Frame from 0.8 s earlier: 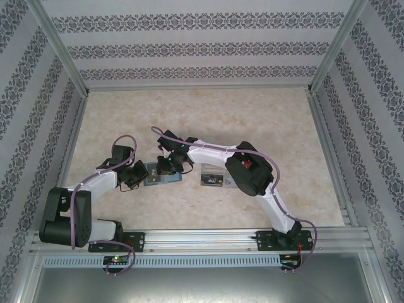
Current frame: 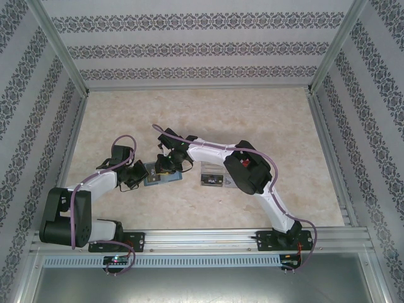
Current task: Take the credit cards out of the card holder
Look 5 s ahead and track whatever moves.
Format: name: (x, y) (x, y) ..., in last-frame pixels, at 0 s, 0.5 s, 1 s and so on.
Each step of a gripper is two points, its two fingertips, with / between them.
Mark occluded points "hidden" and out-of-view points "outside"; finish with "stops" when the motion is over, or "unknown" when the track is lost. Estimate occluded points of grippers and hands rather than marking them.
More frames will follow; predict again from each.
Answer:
black credit card: (153, 172) (154, 171) (155, 171) (163, 171) (183, 172) (203, 173) (212, 176) (212, 179) stops
robot's left gripper: (147, 175)/(147, 175) (147, 175)/(147, 175) (148, 174)/(148, 174) (146, 174)/(147, 174) (146, 176)/(146, 175) (140, 168)/(150, 160) (137, 167)/(152, 156) stops
robot's right gripper: (158, 173)/(161, 173) (159, 172)/(163, 172) (161, 172)/(161, 172) (169, 170)/(169, 170) (177, 161)/(178, 161) (204, 156)/(204, 155) (233, 173)/(233, 173) (228, 176)/(228, 175) (219, 177)/(220, 177) (215, 177)/(215, 176) (213, 170)/(215, 166)

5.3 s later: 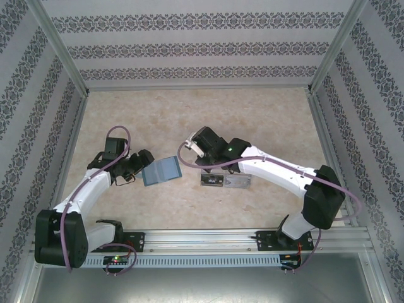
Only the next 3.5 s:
robot's left gripper: (138, 170)/(152, 160) (145, 175)/(154, 168) (152, 173)/(161, 167) (122, 141)/(143, 131) (99, 159)/(121, 152) (108, 146)/(129, 141) (118, 145)/(139, 144) (121, 143)/(142, 144)
robot's right gripper: (203, 156)/(204, 155) (190, 156)/(190, 156) (194, 155)/(194, 155) (235, 134)/(256, 132) (276, 146)/(299, 151) (265, 136)/(287, 138) stops

